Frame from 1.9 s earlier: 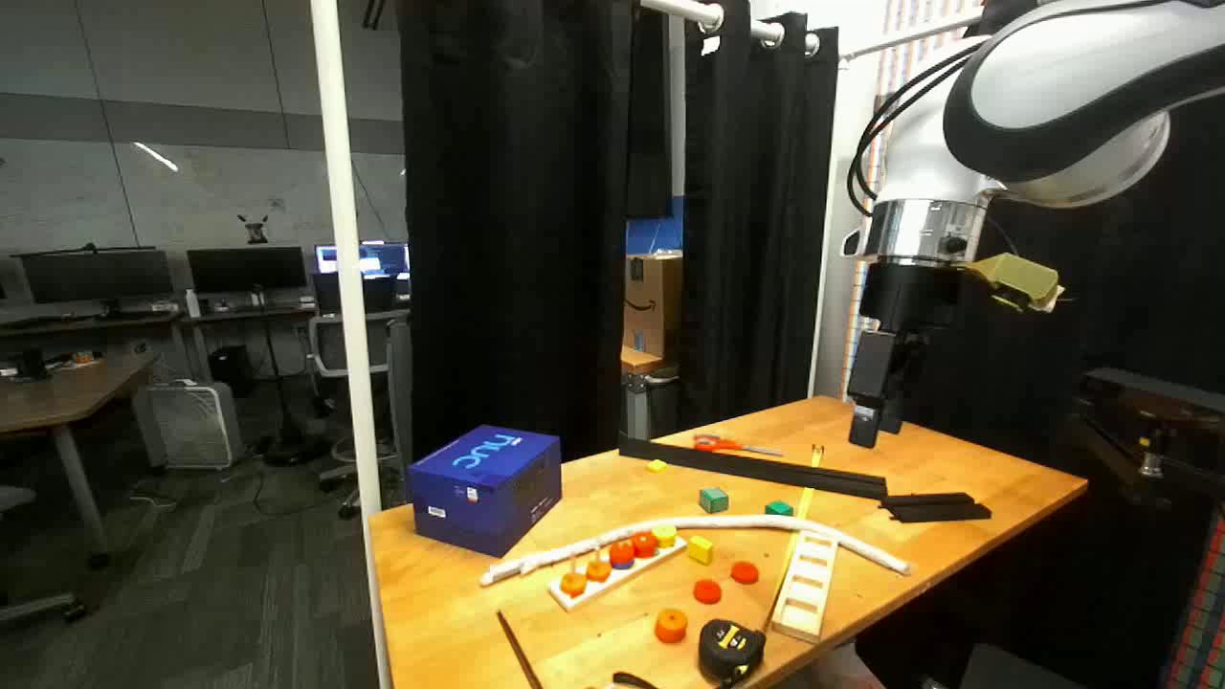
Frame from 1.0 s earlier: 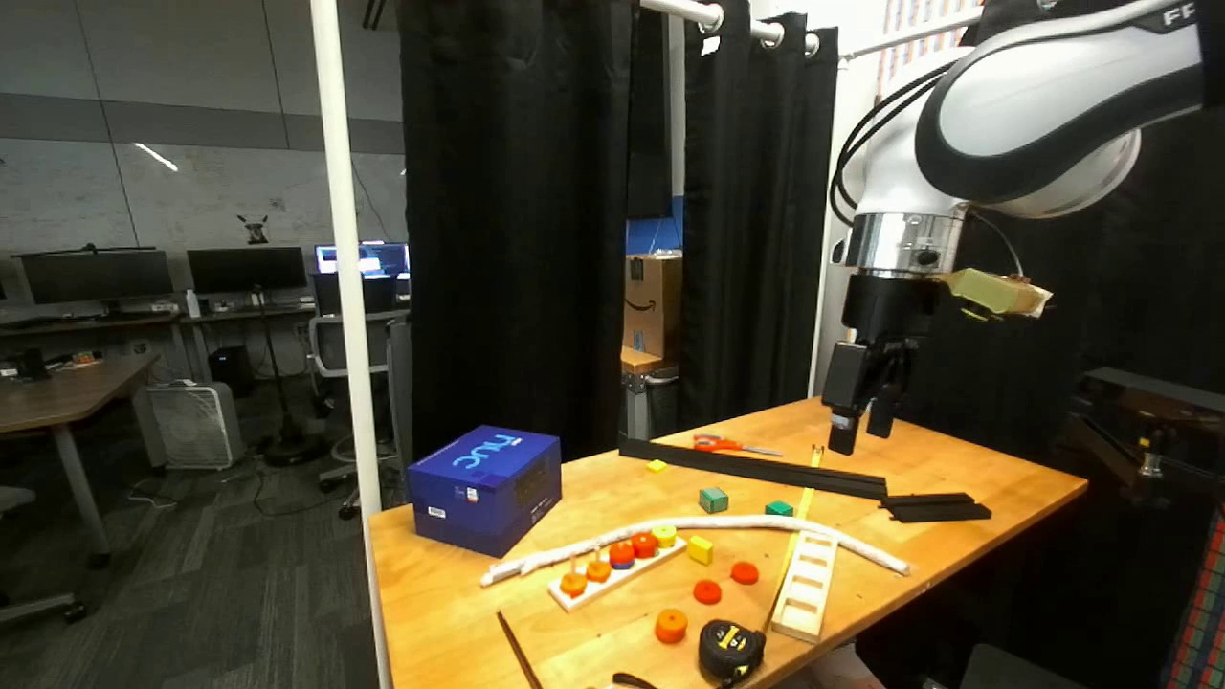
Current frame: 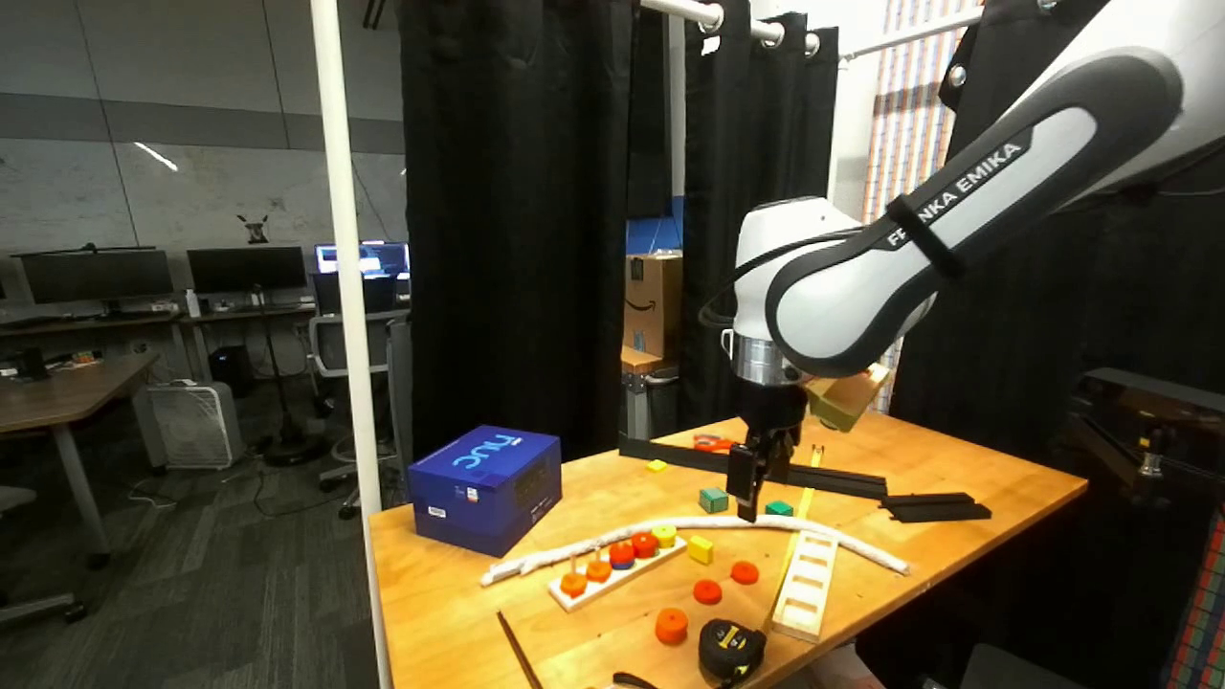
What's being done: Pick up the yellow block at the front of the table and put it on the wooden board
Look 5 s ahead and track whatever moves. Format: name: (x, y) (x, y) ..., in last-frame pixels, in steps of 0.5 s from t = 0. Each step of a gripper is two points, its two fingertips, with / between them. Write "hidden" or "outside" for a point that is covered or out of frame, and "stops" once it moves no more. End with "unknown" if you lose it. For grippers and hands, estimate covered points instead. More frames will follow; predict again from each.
yellow block: (701, 549) (701, 549) (701, 549) (701, 549) (701, 549) (701, 549) (702, 547) (700, 541) (708, 523) (745, 514) (780, 513)
gripper: (779, 480)/(750, 516) (757, 489)/(727, 520) (744, 503)/(712, 527) (732, 522)/(700, 543) (731, 532)/(701, 552) (722, 541)/(692, 560) (708, 545)/(696, 553) (702, 546)/(695, 550) (705, 525)/(698, 529) (745, 516)/(737, 522) (780, 515)/(774, 520)

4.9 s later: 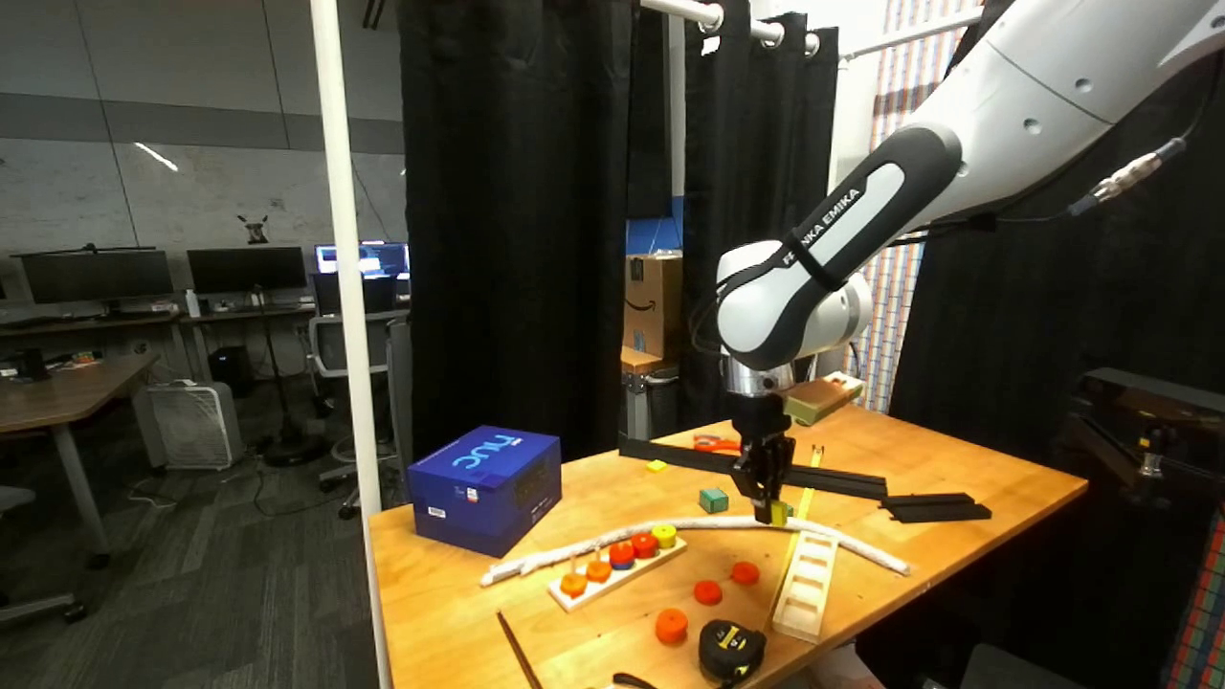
yellow block: (773, 513) (797, 513) (802, 522) (810, 533) (812, 544) (810, 549) stops
gripper: (771, 514)/(764, 520) (793, 517)/(788, 523) (798, 526)/(795, 532) (806, 536)/(803, 542) (806, 547)/(804, 552) (804, 554)/(802, 559) (804, 555)/(802, 560) (805, 554)/(803, 559) (807, 555)/(805, 560) (809, 551)/(804, 563) (810, 538)/(799, 561)

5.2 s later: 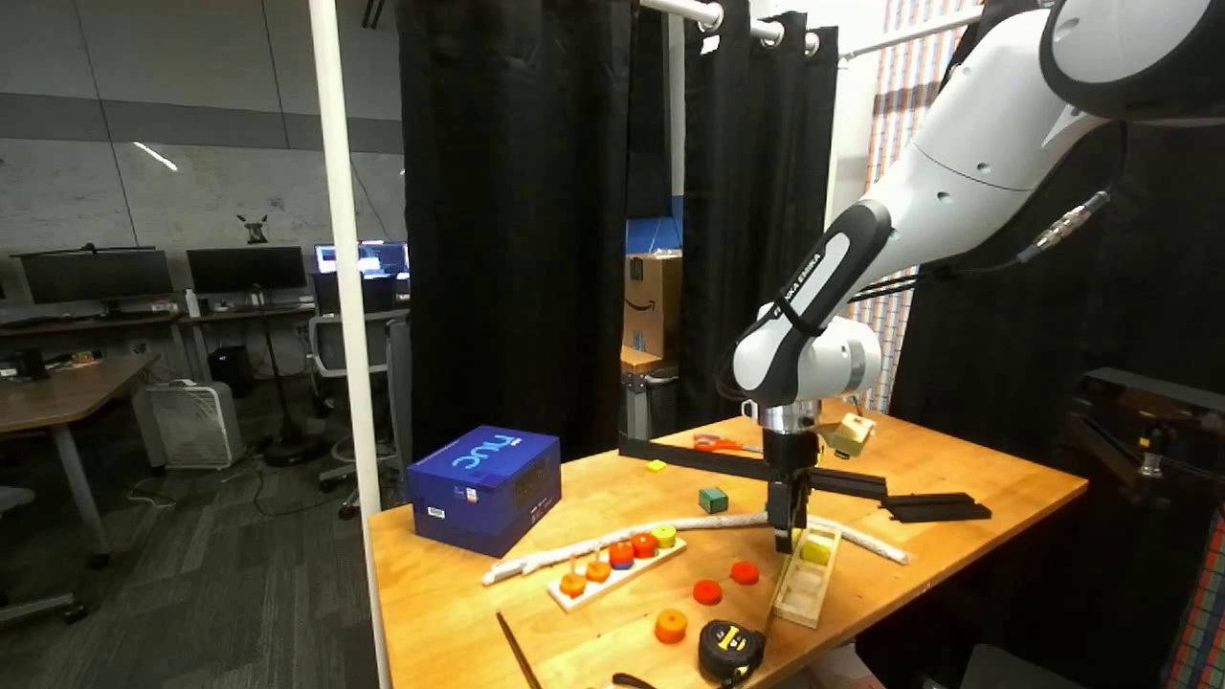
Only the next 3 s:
gripper: (800, 528)/(787, 551) (780, 477)/(759, 509) (827, 413)/(782, 446) (909, 347)/(847, 378) (907, 347)/(851, 362) stops

